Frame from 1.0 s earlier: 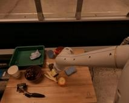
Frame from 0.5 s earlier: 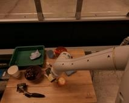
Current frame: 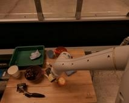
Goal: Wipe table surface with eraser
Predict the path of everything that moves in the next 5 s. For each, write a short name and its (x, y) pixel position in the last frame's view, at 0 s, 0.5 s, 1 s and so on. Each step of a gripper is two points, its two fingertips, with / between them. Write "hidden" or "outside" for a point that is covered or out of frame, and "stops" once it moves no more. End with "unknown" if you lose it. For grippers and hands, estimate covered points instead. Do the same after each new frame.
dark rectangular eraser: (51, 75) (48, 81) (45, 89) (48, 88) (51, 85) (49, 84) (45, 87) (46, 88) (52, 84) (50, 82) (45, 84)
banana peel: (51, 77) (51, 77) (51, 77) (51, 76) (51, 75) (51, 75) stops
robot's right gripper: (53, 77)/(53, 76) (50, 83)/(50, 82) (47, 91)/(48, 90) (50, 90)/(51, 89) (53, 87)/(54, 86) (52, 85)/(53, 85) (46, 88)/(47, 87) (48, 90)/(49, 90) (55, 86)/(55, 86) (52, 84)/(53, 83) (48, 84)/(48, 84)

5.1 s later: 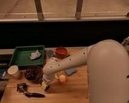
dark rectangular eraser: (44, 84) (44, 86) (48, 87) (51, 85) (48, 82) (45, 87) (47, 85) (49, 83) (50, 83) (45, 87) (51, 89)
robot's right gripper: (47, 85)/(47, 84) (44, 90)/(45, 90) (51, 91)/(52, 90) (54, 86)/(55, 85) (51, 83)/(52, 82) (46, 90)/(47, 89) (51, 93)/(52, 92) (56, 85)/(57, 84) (53, 83)/(53, 83) (48, 88)/(48, 88) (53, 91)/(54, 90)

